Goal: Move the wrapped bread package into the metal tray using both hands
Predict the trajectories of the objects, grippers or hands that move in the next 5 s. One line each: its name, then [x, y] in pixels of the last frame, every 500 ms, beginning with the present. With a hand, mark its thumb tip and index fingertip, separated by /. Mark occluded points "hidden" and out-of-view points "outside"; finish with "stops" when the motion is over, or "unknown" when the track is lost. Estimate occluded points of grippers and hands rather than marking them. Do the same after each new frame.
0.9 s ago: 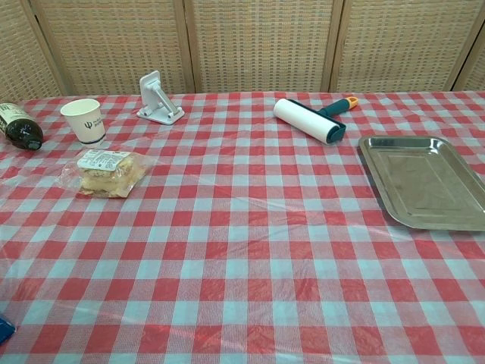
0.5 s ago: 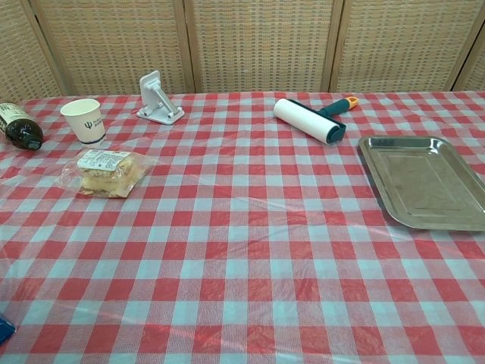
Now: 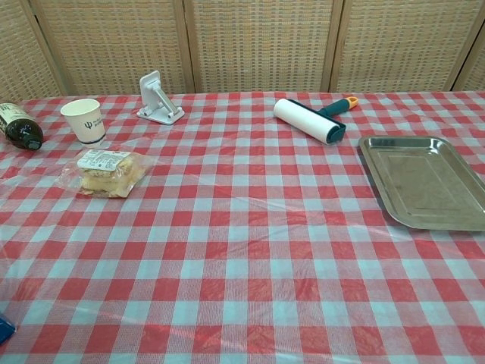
plastic-wrapped bread package: [108, 173] [108, 173] [108, 173] [109, 173] [123, 158] [170, 128] [266, 118] [305, 167] [312, 177] stops
left robot hand: outside outside [86, 177]/[120, 118] [95, 190]/[124, 139] [117, 178]/[138, 137] [167, 146]/[184, 106] [260, 135]/[277, 93] [274, 152]/[302, 92] [181, 138]/[209, 62] [108, 125]/[136, 39] outside

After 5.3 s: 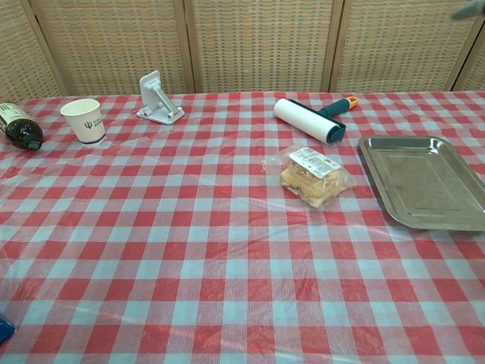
plastic-wrapped bread package: [312, 177] [312, 177] [312, 177] [312, 178] [310, 183] [309, 165] [357, 133] [415, 138] [425, 161] [417, 177] [417, 177]
right robot hand: [483, 114]/[452, 17] [363, 145]/[327, 66] [327, 177]/[295, 114] [321, 193]/[293, 136] [319, 198]/[294, 150] [320, 180]/[296, 134] [368, 148]/[347, 100] [424, 152]/[407, 105] [437, 169]/[420, 117] [438, 172]/[419, 109] [461, 155]/[438, 85]

